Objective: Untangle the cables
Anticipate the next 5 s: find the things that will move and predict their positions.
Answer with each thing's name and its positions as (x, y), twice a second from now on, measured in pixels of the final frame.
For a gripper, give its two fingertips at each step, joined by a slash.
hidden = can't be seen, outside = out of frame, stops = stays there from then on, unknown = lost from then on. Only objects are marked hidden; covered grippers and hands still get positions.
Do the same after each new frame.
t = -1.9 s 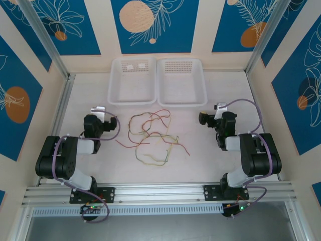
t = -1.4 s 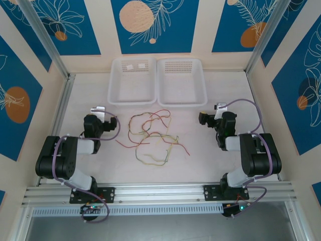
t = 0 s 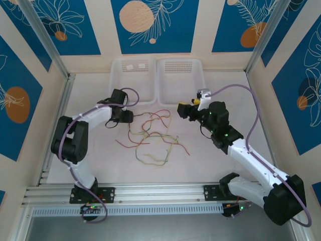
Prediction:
red cable: (143, 126) (143, 126) (143, 126) (143, 126) (143, 126) (141, 124) (137, 118) (143, 108) (148, 106) (151, 106) (152, 111)
yellow-green cable: (141, 124) (141, 124) (141, 124) (141, 124) (141, 124) (139, 123) (134, 116) (141, 106) (146, 104) (150, 105) (155, 108)
yellow cable: (158, 125) (158, 125) (158, 125) (158, 125) (158, 125) (156, 123) (153, 123) (149, 124) stops
robot's left gripper: (123, 119)/(131, 119) (125, 118)/(130, 119) (122, 111)/(129, 112) (119, 126)/(128, 126) (124, 124)/(132, 123) (128, 125)/(128, 125) (124, 113)/(124, 113) (129, 103)/(129, 103) (135, 99)/(135, 99) (135, 102)/(136, 102) (132, 104)/(132, 104)
robot's right gripper: (179, 103)/(192, 100) (181, 103)/(195, 100) (183, 103)/(198, 100) (183, 105)/(199, 102) (190, 103)/(205, 102) (191, 103)/(206, 102) (187, 105)/(202, 103) (177, 104)/(192, 95) (165, 106)/(173, 98) (163, 95)/(164, 94) (173, 98)/(173, 98)

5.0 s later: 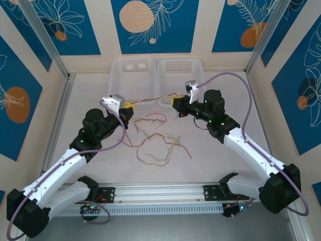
red cable: (152, 111) (155, 111) (167, 107) (174, 104) (170, 105) (171, 104) (172, 104) (174, 103) (176, 102) (178, 99) (179, 98)
yellow-green cable: (155, 108) (159, 109) (167, 106) (173, 103) (170, 102) (171, 102) (172, 102) (174, 101) (175, 99) (177, 96) (178, 95)
robot's left gripper: (132, 104)/(132, 104) (133, 104)/(133, 105) (124, 102)/(130, 104) (133, 104)/(140, 109) (138, 106)/(146, 112) (146, 108)/(152, 115) (149, 109)/(152, 112) (147, 108)/(151, 112) (147, 104)/(151, 107) (158, 106)/(161, 108) (161, 106)/(164, 107)
robot's right gripper: (173, 98)/(173, 98) (176, 100)/(176, 100) (185, 94)/(185, 94) (185, 93)/(185, 93) (185, 92)/(185, 92) (183, 93)/(183, 93) (186, 92)/(186, 92) (189, 92)/(189, 92) (192, 91)/(192, 91) (194, 89)/(195, 89) (194, 88)/(194, 88)

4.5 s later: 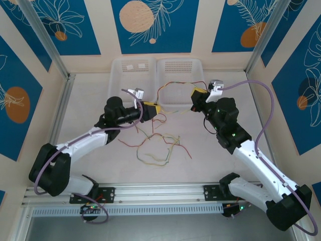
red cable: (178, 99) (179, 98) (179, 97) (174, 98) (173, 103) (167, 106) (159, 109) (150, 111) (145, 110) (145, 111) (147, 112)
yellow-green cable: (177, 96) (178, 95) (178, 95) (175, 96) (173, 101) (167, 104) (160, 107) (152, 109) (148, 110) (148, 111) (150, 112)
robot's left gripper: (157, 106)/(160, 108) (161, 106)/(164, 107) (162, 105)/(165, 107) (162, 105)/(162, 105) (152, 101)/(152, 101) (142, 102)/(142, 102) (139, 102)/(139, 102) (136, 103)/(136, 103) (132, 101)/(132, 101) (136, 103)/(136, 103) (139, 104)/(139, 104)
robot's right gripper: (194, 89)/(195, 89) (194, 88)/(194, 88) (194, 88)/(194, 88) (195, 90)/(195, 90) (208, 96)/(208, 96) (198, 99)/(203, 98) (199, 99)/(211, 95) (187, 110)/(200, 99) (170, 118)/(180, 104) (154, 118)/(158, 108) (148, 110)/(154, 99)

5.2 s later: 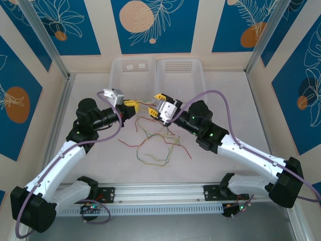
red cable: (147, 112) (149, 111) (149, 112) (149, 112) (148, 112) (147, 112) (147, 112) (148, 111) (171, 108) (193, 84) (209, 83)
yellow-green cable: (151, 112) (151, 110) (152, 111) (152, 111) (151, 111) (150, 111) (150, 111) (148, 110) (143, 100) (141, 95) (121, 99)
robot's left gripper: (139, 104)/(139, 104) (139, 105)/(139, 105) (138, 103)/(138, 103) (137, 103)/(137, 103) (138, 103)/(138, 103) (138, 104)/(138, 104) (138, 104)/(138, 104) (134, 100)/(134, 100) (125, 98)/(125, 98) (112, 100)/(112, 100) (97, 100)/(97, 100)
robot's right gripper: (150, 107)/(155, 97) (152, 104)/(154, 100) (155, 105)/(157, 102) (158, 108)/(161, 102) (154, 110)/(157, 103) (152, 108)/(155, 101) (152, 105)/(152, 105) (155, 105)/(155, 105) (178, 97)/(178, 97) (210, 86)/(210, 86) (231, 85)/(231, 85)

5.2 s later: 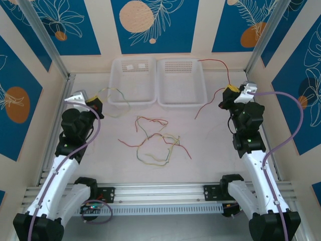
red cable: (215, 83) (212, 83) (209, 84) (205, 82) (198, 69) (192, 61) (190, 73) (189, 82) stops
yellow-green cable: (113, 100) (120, 94) (127, 87) (132, 82) (134, 82) stops
robot's left gripper: (98, 97)/(98, 97) (101, 82)/(101, 82) (111, 69)/(111, 69) (117, 72)/(125, 71) (122, 77)/(132, 77) (122, 114)/(133, 116) (122, 114)/(133, 116) (121, 114)/(132, 116) (120, 115)/(132, 117) (128, 116)/(141, 120) (147, 113)/(157, 120)
robot's right gripper: (229, 85)/(229, 85) (226, 85)/(226, 85) (223, 85)/(223, 85) (220, 86)/(220, 86) (214, 74)/(214, 74) (204, 51)/(204, 51) (192, 70)/(192, 70) (187, 77)/(193, 76) (177, 66)/(194, 61) (182, 94)/(195, 89) (184, 120)/(194, 118)

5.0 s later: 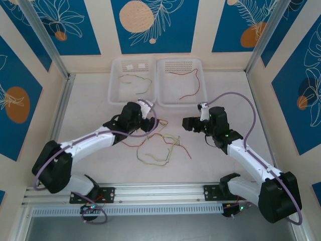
short red cable: (151, 122) (151, 122) (151, 121) (151, 121) (153, 118) (158, 109) (150, 106) (149, 106) (152, 109) (136, 105) (116, 100)
yellow cable: (149, 124) (149, 124) (149, 124) (149, 123) (153, 121) (165, 113) (159, 111) (157, 111) (160, 117) (171, 111) (183, 102)
robot's left gripper: (147, 113)/(157, 119) (155, 110)/(163, 117) (157, 115)/(164, 123) (160, 119)/(162, 122) (160, 115)/(160, 115) (153, 101)/(153, 101) (152, 101)/(152, 102) (150, 100)/(150, 100) (144, 98)/(144, 98) (120, 99)/(121, 99) (96, 100)/(96, 100)
robot's right gripper: (184, 119)/(194, 118) (186, 111)/(197, 111) (187, 109)/(198, 109) (188, 107)/(200, 107) (189, 107)/(201, 107) (184, 100)/(194, 99) (166, 102)/(175, 99) (160, 107)/(170, 101) (162, 107)/(162, 106) (165, 105)/(165, 105) (187, 97)/(188, 97)

